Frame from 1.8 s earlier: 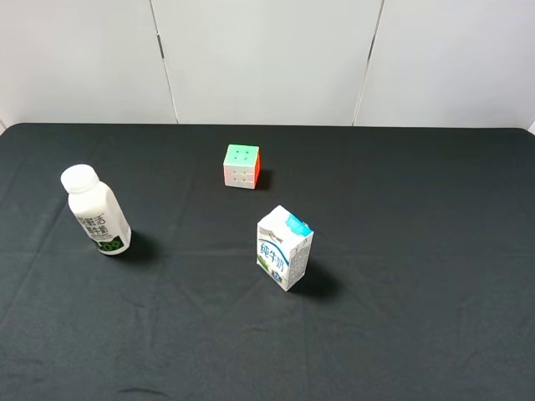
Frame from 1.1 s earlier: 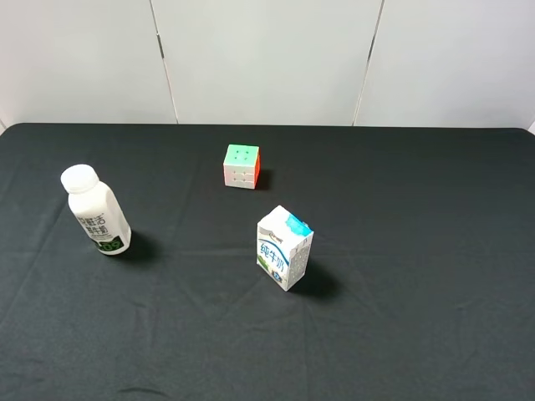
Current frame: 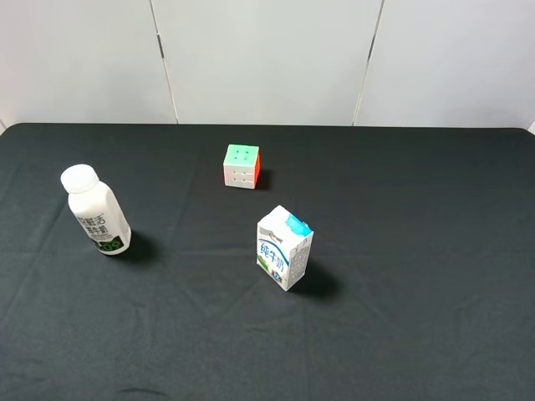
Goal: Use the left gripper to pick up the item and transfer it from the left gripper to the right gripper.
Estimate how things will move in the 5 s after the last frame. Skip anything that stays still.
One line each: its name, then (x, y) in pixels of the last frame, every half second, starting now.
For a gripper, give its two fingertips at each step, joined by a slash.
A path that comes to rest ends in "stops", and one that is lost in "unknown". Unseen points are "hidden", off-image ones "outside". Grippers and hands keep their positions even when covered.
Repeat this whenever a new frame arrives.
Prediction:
white plastic bottle: (98, 212) (98, 212) (98, 212) (98, 212) (98, 212) (98, 212) (101, 212) (101, 212) (104, 204) (107, 196) (160, 182)
left gripper: outside outside (0, 188)/(82, 185) (56, 218)/(133, 210) (62, 220)/(136, 215) (64, 215)/(137, 211) (78, 211)/(122, 209) (79, 211)/(121, 209) (81, 199)/(124, 197) (82, 187)/(126, 185) (133, 176)/(175, 164)

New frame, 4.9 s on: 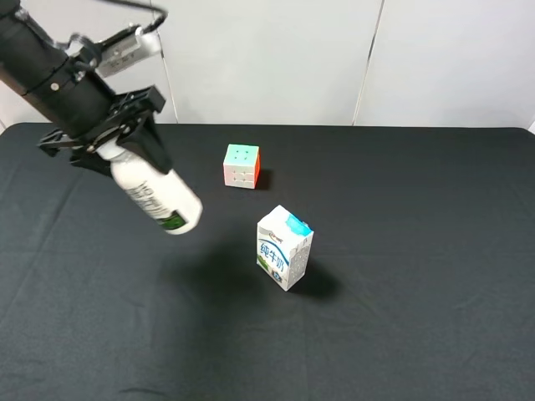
white plastic bottle: (153, 188) (199, 150) (233, 127) (260, 133) (288, 140) (306, 143) stops
left gripper: (126, 180)/(168, 171) (172, 151)/(209, 123) (204, 133)/(240, 93) (229, 139)/(265, 98) (253, 144)/(291, 102) (269, 148)/(307, 104) stops
right gripper: outside outside outside outside outside outside (445, 198)/(494, 108) (384, 172)/(429, 92) (334, 185)/(371, 104) (308, 193)/(344, 114) (295, 197)/(332, 118)

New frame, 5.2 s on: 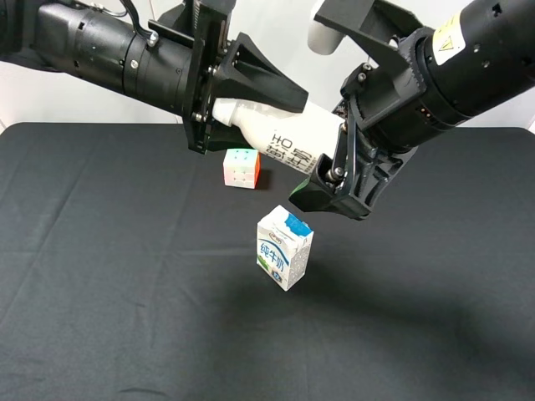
white plastic bottle: (305, 143) (305, 143) (306, 141) (304, 141) (304, 141) (303, 141) (303, 141) (302, 141) (302, 141) (301, 140) (298, 134)
left gripper: (268, 148)/(306, 104) (268, 148)/(306, 103) (270, 146)/(309, 98) (269, 151)/(315, 83) (266, 155)/(318, 72) (259, 152)/(307, 68) (219, 135)/(253, 59) (113, 111)/(164, 65) (7, 87)/(74, 70) outside outside
right gripper: (292, 199)/(329, 119) (296, 190)/(324, 128) (300, 182)/(321, 133) (301, 185)/(323, 135) (302, 186)/(323, 136) (301, 186)/(322, 136) (300, 186)/(322, 136) (300, 186)/(321, 136) (299, 186)/(321, 136) (298, 185)/(320, 135) (295, 178)/(319, 129)

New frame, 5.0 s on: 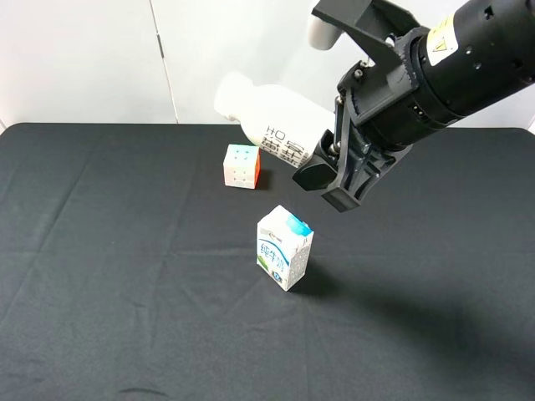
white plastic bottle: (298, 134) (300, 132) (328, 130) (356, 128) (387, 161) (395, 191) (388, 203) (388, 205) (386, 217) stops
right gripper: (294, 178)/(318, 129) (294, 175)/(322, 129) (317, 171)/(347, 128) (341, 167)/(373, 128) (373, 193)/(400, 162) (385, 219)/(408, 193) (380, 229)/(401, 204) (378, 230)/(403, 203) (373, 237)/(414, 199) (374, 235)/(420, 195) (391, 215)/(440, 178)

